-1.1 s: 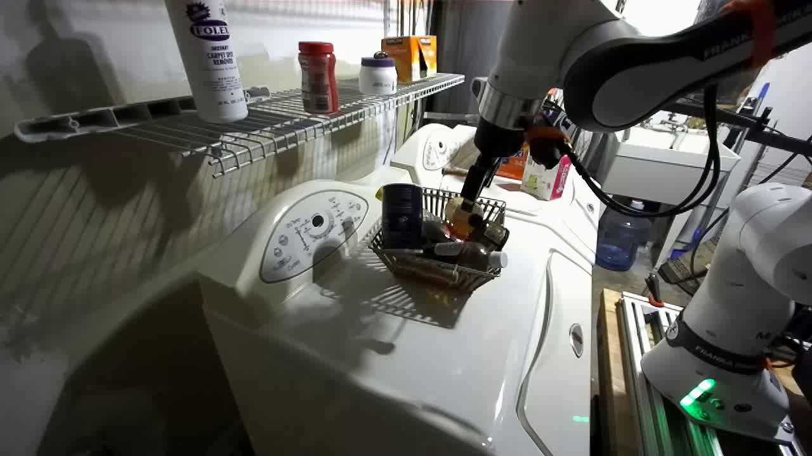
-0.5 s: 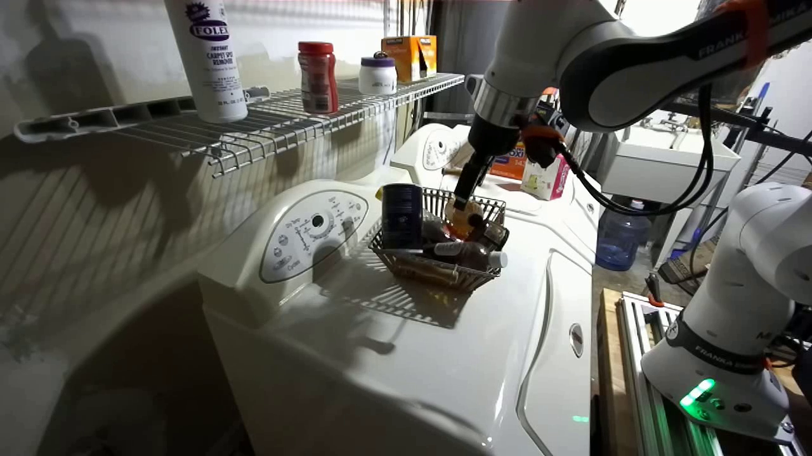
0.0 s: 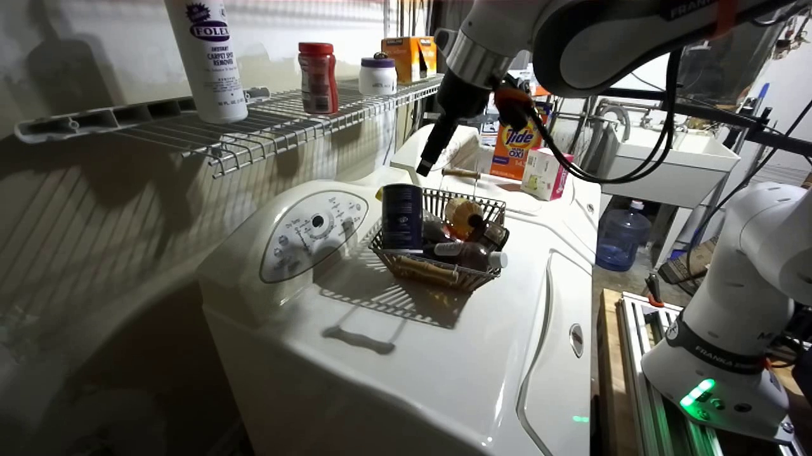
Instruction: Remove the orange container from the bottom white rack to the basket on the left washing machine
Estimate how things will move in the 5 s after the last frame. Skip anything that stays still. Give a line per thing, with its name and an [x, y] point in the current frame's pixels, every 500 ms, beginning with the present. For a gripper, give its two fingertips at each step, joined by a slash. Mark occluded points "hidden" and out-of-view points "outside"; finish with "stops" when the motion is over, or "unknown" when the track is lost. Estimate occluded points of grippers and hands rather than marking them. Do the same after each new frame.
red-orange lidded container: [318, 77] [318, 77] [318, 77] [318, 77] [318, 77] [317, 77] [315, 77] [314, 76] [312, 76] [313, 71] [340, 66]
gripper: [434, 150]/[422, 172] [421, 111]/[406, 130] [394, 89]/[376, 105] [364, 68]/[342, 80] [342, 53]/[317, 62] [331, 49]/[305, 57] [323, 51]/[303, 56] [323, 51]/[302, 56] [323, 50]/[302, 55] [325, 47]/[303, 50] [353, 41]/[330, 43]

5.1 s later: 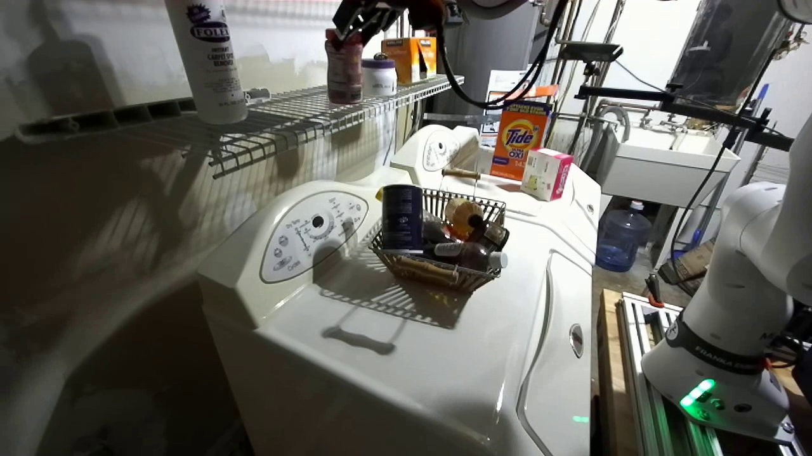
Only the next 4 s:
red-orange lidded container: [344, 66] [376, 97] [407, 127] [432, 156] [427, 175] [425, 193] [431, 209] stops
gripper: [358, 41]/[335, 43] [408, 72]/[383, 76] [441, 118]/[417, 123] [445, 138]/[423, 141] [440, 158]/[418, 162] [435, 176]/[413, 179] [439, 178]/[410, 181] [448, 165]/[419, 169] [472, 156]/[442, 166]

